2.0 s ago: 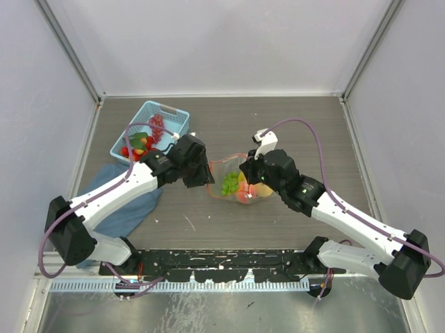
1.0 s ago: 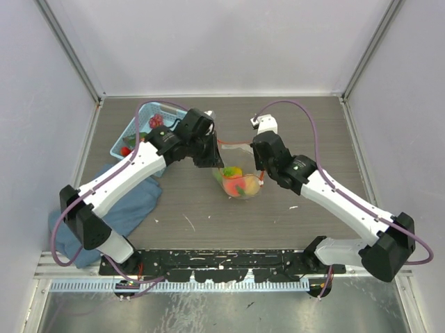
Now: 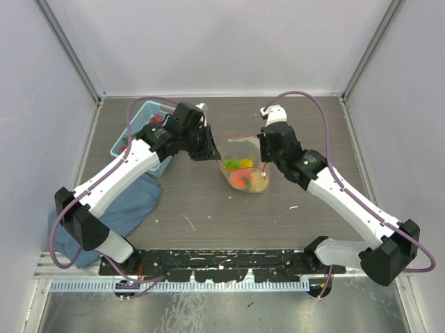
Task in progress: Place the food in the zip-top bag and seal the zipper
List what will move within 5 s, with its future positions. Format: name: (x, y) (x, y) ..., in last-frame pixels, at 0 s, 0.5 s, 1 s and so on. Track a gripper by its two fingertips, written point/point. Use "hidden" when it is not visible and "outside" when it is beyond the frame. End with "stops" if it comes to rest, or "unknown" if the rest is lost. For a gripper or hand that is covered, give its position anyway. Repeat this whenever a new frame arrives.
clear zip-top bag with orange zipper: (243, 164) (258, 167) (255, 169) (254, 169) (253, 171) stops
red grape bunch: (156, 128) hidden (156, 128) (156, 128) (156, 128) (156, 128) (159, 130) (163, 129) (171, 128) (192, 148) (211, 163)
robot's left gripper: (218, 157)/(220, 157) (196, 147)/(211, 143) (157, 143)/(180, 134) (151, 138)/(174, 132) (148, 128)/(169, 126) (152, 131)/(168, 129) (159, 132)/(164, 131) (164, 129)/(165, 128) (171, 126)/(172, 125) (194, 147)/(195, 146) (210, 166)/(211, 166)
robot's right gripper: (264, 146)/(265, 146) (263, 146)/(263, 146) (262, 147)/(262, 147) (260, 148)/(260, 148) (257, 151)/(257, 151) (254, 153)/(254, 153) (254, 154)/(254, 154) (254, 154)/(254, 154) (253, 152)/(253, 152) stops

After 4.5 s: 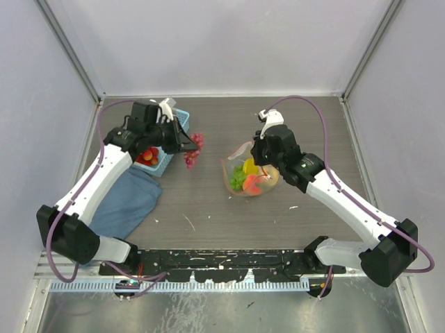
clear zip-top bag with orange zipper: (250, 170) (250, 170) (250, 171) (248, 172) (245, 173) (244, 173) (244, 173) (244, 173) (244, 173) (242, 173) (239, 172)
red grape bunch: (194, 150) (212, 165) (231, 179) (235, 178) (236, 172) stops
robot's left gripper: (196, 148)/(196, 148) (212, 168)/(213, 168) (233, 181)/(234, 181) (235, 170)/(236, 170) (238, 171)/(239, 170) (237, 164)/(244, 163) (232, 166)/(246, 163) (216, 165)/(231, 163) (203, 178)/(215, 177) (219, 177)/(219, 177) (221, 161)/(222, 161)
robot's right gripper: (252, 151)/(252, 151) (251, 150)/(251, 150) (249, 152)/(249, 152) (248, 155)/(248, 155) (245, 158)/(245, 157) (244, 159)/(244, 159) (244, 158)/(244, 158) (244, 158)/(244, 158) (243, 159)/(244, 159) (245, 159)/(245, 158) (258, 153)/(259, 153)

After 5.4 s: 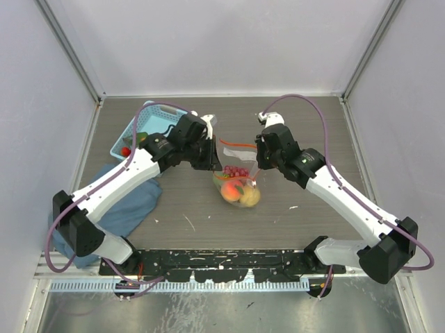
clear zip-top bag with orange zipper: (237, 172) (236, 169) (236, 166) (242, 160) (246, 155) (243, 164) (243, 163) stops
red grape bunch: (236, 173) (235, 169) (235, 165) (241, 157) (246, 152) (242, 164) (241, 164) (241, 164) (245, 166) stops
robot's left gripper: (221, 168)/(221, 168) (223, 163)/(224, 163) (222, 155)/(222, 156) (225, 156)/(226, 156) (223, 153)/(223, 154) (221, 151)/(230, 152) (179, 136)/(194, 134) (129, 139)/(144, 130) (122, 144)/(135, 134) (126, 145)/(135, 138) (133, 141)/(134, 140)
robot's right gripper: (258, 158)/(262, 157) (262, 150)/(263, 150) (258, 153)/(265, 150) (253, 141)/(254, 140) (266, 132)/(266, 132) (265, 143)/(265, 143) (263, 142)/(263, 142) (260, 142)/(260, 142) (258, 142)/(258, 142) stops

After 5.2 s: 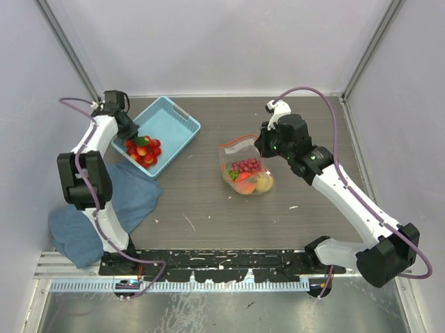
red tomato-like fruit cluster with leaves: (143, 151) (147, 146) (152, 152) (162, 145) (188, 144) (218, 144) (235, 145) (239, 157) (239, 163) (239, 165) (238, 169)
robot's left gripper: (134, 137)/(135, 136) (138, 131)/(139, 130) (144, 140)/(145, 140) (155, 125)/(156, 125) (178, 119)/(179, 119) (219, 124)/(221, 124) (239, 121)/(240, 121) (239, 139)/(240, 139) (243, 144)/(244, 145) (248, 149)/(249, 151) (247, 163)/(248, 171)

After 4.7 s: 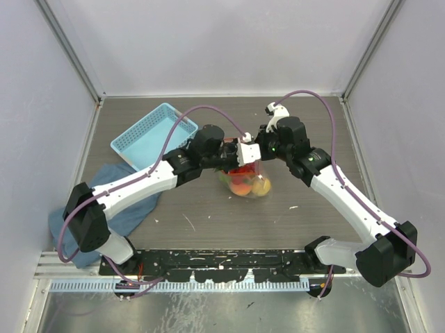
clear zip-top bag with orange zipper: (244, 169) (245, 169) (244, 169) (244, 170) (242, 170) (238, 171) (235, 175) stops
red grape bunch: (246, 171) hidden hidden (243, 182) (240, 184) (235, 188) (230, 191) (229, 191) (229, 190) (230, 188) (230, 187)
red tomato-like fruit cluster with leaves: (238, 167) (237, 170) (237, 171) (236, 170) (235, 170) (234, 169) (232, 173) (232, 172) (231, 172) (227, 174) (225, 176)
robot's left gripper: (249, 157)/(249, 158) (247, 164)/(247, 178) (237, 147)/(247, 168) (206, 145)/(226, 154) (216, 164)/(222, 165) (217, 164)/(218, 165) (215, 163)/(216, 163) (215, 163)/(216, 163) (213, 162)/(213, 162) (202, 159)/(203, 159) (203, 152)/(218, 159)
robot's right gripper: (250, 148)/(250, 148) (249, 148)/(249, 148) (249, 148)/(249, 148) (249, 148)/(249, 148) (249, 148)/(249, 148) (251, 149)/(252, 149) (250, 152)/(258, 150) (258, 176)/(271, 167) (257, 183)/(261, 179) (256, 167)/(256, 167) (254, 168)/(254, 168)

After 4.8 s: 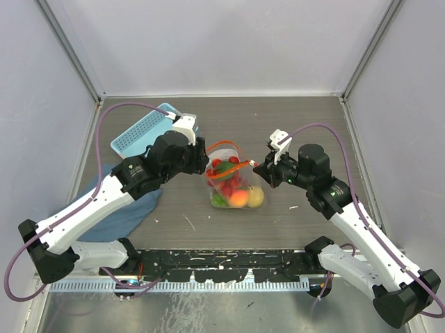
clear zip-top bag with orange zipper: (233, 178) (233, 178) (233, 178) (233, 179) (232, 181) (232, 181) (232, 182) (230, 184) (230, 185) (234, 186) (238, 185)
red grape bunch: (230, 187) (230, 187) (230, 187) (229, 188) (229, 189) (229, 189) (228, 190) (229, 192) (232, 193) (236, 191) (240, 189)
red tomato-like fruit cluster with leaves: (225, 176) (225, 177) (225, 177) (224, 178) (223, 179) (223, 179) (223, 180) (221, 182) (222, 184) (226, 185) (230, 186)
robot's left gripper: (195, 155)/(208, 158) (233, 158)/(244, 168) (244, 173)/(245, 174) (243, 177)/(243, 178) (243, 177)/(244, 178) (241, 162)/(246, 179) (254, 160)/(254, 179) (253, 174)/(253, 177) (251, 172)/(250, 174) (239, 170)/(239, 172) (229, 170)/(230, 172)
robot's right gripper: (254, 168)/(254, 168) (255, 169)/(255, 169) (255, 169)/(255, 169) (250, 173)/(252, 170) (248, 173)/(248, 172) (249, 174)/(249, 173) (248, 175)/(248, 175) (248, 176)/(249, 176) (251, 175)/(251, 175) (260, 167)/(260, 167) (268, 162)/(268, 162)

